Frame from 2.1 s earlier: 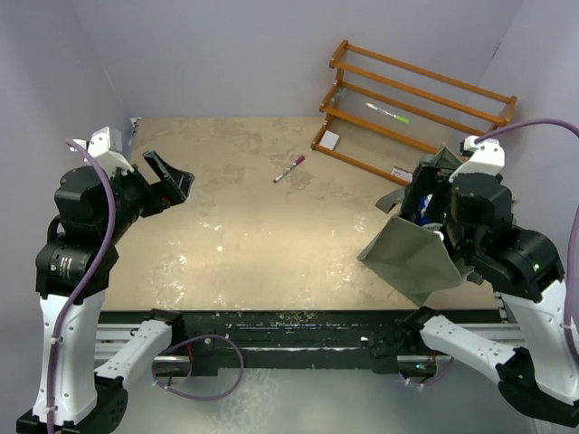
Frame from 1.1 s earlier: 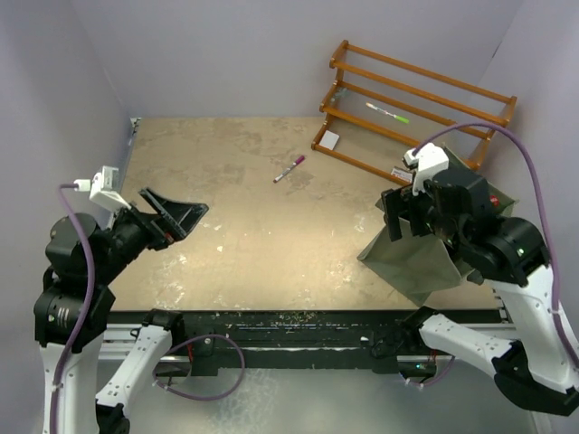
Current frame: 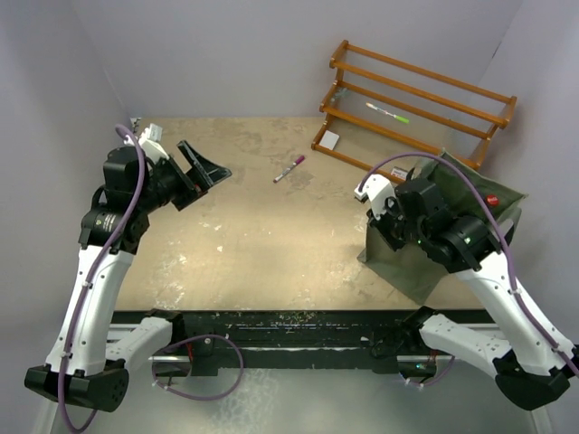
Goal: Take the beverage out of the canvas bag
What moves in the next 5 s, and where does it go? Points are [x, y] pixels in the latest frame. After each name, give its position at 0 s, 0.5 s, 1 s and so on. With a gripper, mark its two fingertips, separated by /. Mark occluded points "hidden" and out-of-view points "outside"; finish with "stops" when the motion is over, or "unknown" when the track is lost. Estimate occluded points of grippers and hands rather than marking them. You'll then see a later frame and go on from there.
green canvas bag: [438, 226] [429, 223] [414, 219] [380, 216] [351, 221] [346, 224] stops
Coca-Cola glass bottle: [458, 223] [450, 217] [433, 210] [410, 209] hidden [375, 222] stops
robot's left gripper: [207, 187]/[228, 171] [213, 181]/[234, 166] [213, 173]/[234, 160] [208, 168]/[232, 157] [208, 165]/[232, 156] [234, 159]/[254, 152] [309, 156]/[329, 163] [362, 180]/[383, 198] [368, 182]/[385, 194] [376, 185]/[391, 196] [385, 180]/[395, 187]
robot's right gripper: [377, 229]/[377, 229] [351, 221]/[351, 221] [332, 210]/[332, 210] [293, 197]/[293, 197] [271, 191]/[272, 191] [280, 195]/[302, 180] [344, 194]/[376, 187] [396, 192]/[432, 202] [403, 209]/[423, 218] [408, 209]/[414, 211] [409, 207]/[415, 209]

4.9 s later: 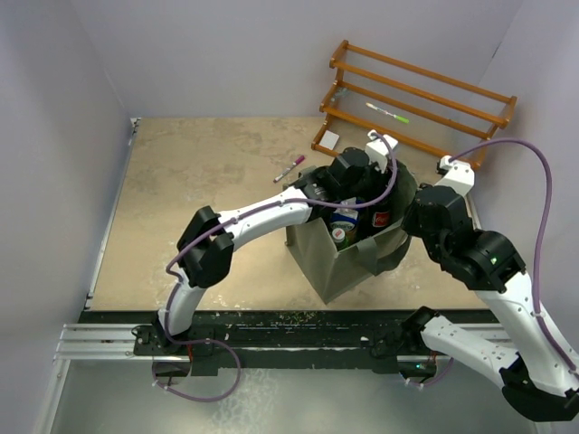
Coca-Cola glass bottle: [377, 220] [377, 220] [375, 217] [373, 197] [367, 186] [369, 191] [374, 211] [375, 221] stops
robot's left gripper: [382, 181]/[395, 189] [385, 180]/[395, 188] [388, 169]/[392, 171] [375, 134]/[383, 136] [363, 122]/[372, 124] [369, 126]/[377, 128] [387, 157]/[394, 161] [396, 172]/[402, 177] [393, 173]/[399, 178] stops
robot's right gripper: [408, 207]/[415, 209] [411, 207]/[417, 209] [410, 206]/[417, 207] [409, 205]/[416, 206] [409, 204]/[416, 206] [409, 204]/[416, 206] [412, 205]/[420, 207] [419, 209]/[426, 211] [406, 209]/[436, 218] [406, 205]/[438, 217] [398, 208]/[428, 219]

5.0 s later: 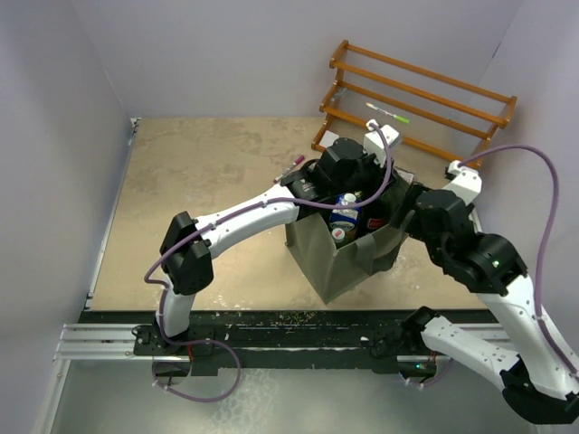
Coca-Cola glass bottle: [375, 222] [372, 224] [372, 224] [372, 224] [373, 209] [368, 187] [352, 147] [292, 96] [193, 94] [194, 176] [190, 177]
robot's left gripper: [390, 175]/[396, 180] [381, 183]/[392, 193] [382, 185]/[394, 197] [386, 186]/[393, 194] [372, 169]/[383, 173] [347, 141]/[357, 138] [318, 101]/[326, 95] [240, 58]/[244, 47] [153, 89]/[155, 78] [164, 161]/[169, 152] [162, 139]/[170, 136]
robot's right gripper: [399, 206]/[430, 218] [410, 216]/[412, 217] [411, 217]/[413, 218] [412, 217]/[413, 218] [412, 217]/[414, 218] [412, 214]/[413, 215] stops

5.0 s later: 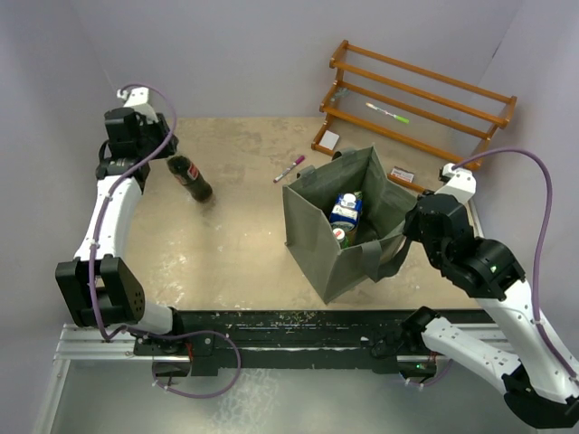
Coca-Cola glass bottle: [189, 176] [202, 183] stops
robot's left gripper: [168, 139]/[176, 138] [190, 148]/[199, 149] [174, 143]/[206, 143] [178, 183]/[207, 175] [209, 188]/[232, 185] [273, 153]/[298, 154] [352, 181]/[384, 199] [341, 205]/[376, 222] [324, 199]/[359, 210] [325, 211]/[358, 222] [328, 214]/[359, 224]
robot's right gripper: [409, 212]/[412, 212] [407, 214]/[410, 215] [404, 214]/[407, 215] [399, 225]/[408, 229] [378, 231]/[402, 240] [370, 242]/[399, 250] [373, 263]/[381, 264] [375, 263]/[380, 264] [378, 259]/[384, 260] [381, 257]/[386, 258] [384, 254]/[389, 255]

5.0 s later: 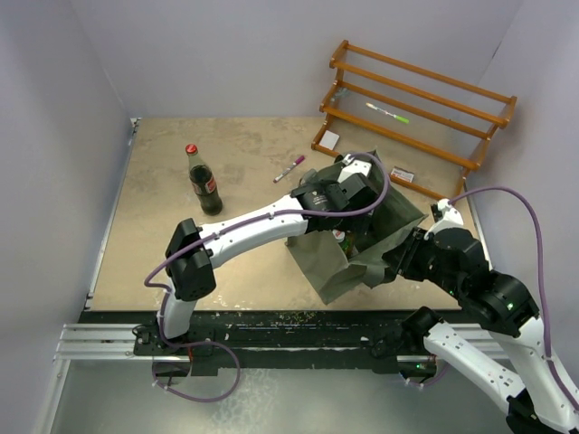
blue and orange juice carton: [343, 226] [343, 225] [343, 218] [346, 195] [332, 131] [268, 109] [239, 165] [249, 187] [245, 180] [240, 179] [237, 180]
robot's left gripper: [329, 215]/[359, 224] [335, 214]/[356, 221] [336, 211]/[356, 217] [328, 181]/[349, 180] [299, 118]/[319, 112] [216, 86]/[240, 80] [225, 177]/[248, 178] [235, 172]/[256, 172] [227, 167]/[246, 167] [225, 168]/[246, 167] [222, 136]/[255, 133]
robot's right gripper: [384, 254]/[389, 255] [385, 252]/[390, 253] [383, 248]/[389, 249] [381, 246]/[387, 247] [379, 244]/[384, 246] [377, 246]/[382, 247] stops

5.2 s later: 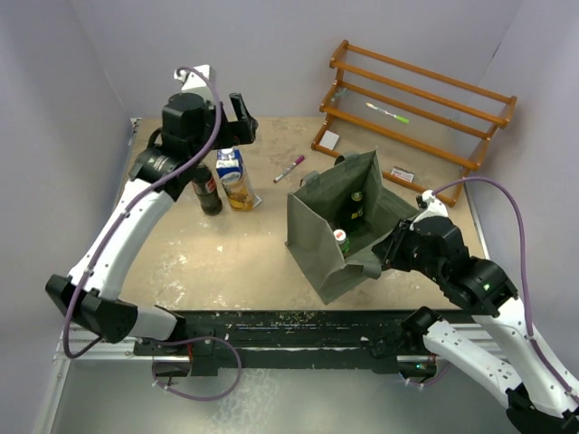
orange drink bottle with green label: [339, 250] [339, 250] hidden hidden hidden [337, 253] hidden hidden [337, 246] [346, 219] [346, 186]
robot's left gripper: [221, 126]/[255, 122] [293, 139]/[320, 142] [363, 209]/[387, 232] [342, 217]/[369, 241] [325, 222]/[356, 242] [332, 225]/[359, 240] [332, 231]/[353, 243] [335, 230]/[355, 241] [328, 222]/[349, 228] [338, 196]/[359, 197] [303, 127]/[323, 117]
robot's right gripper: [374, 247]/[379, 248] [373, 254]/[378, 255] [370, 266]/[375, 267] [370, 266]/[375, 267] [371, 267]/[376, 268] [371, 267]/[376, 268] [370, 267]/[375, 268] [370, 267]/[375, 268] [369, 266]/[374, 267] stops

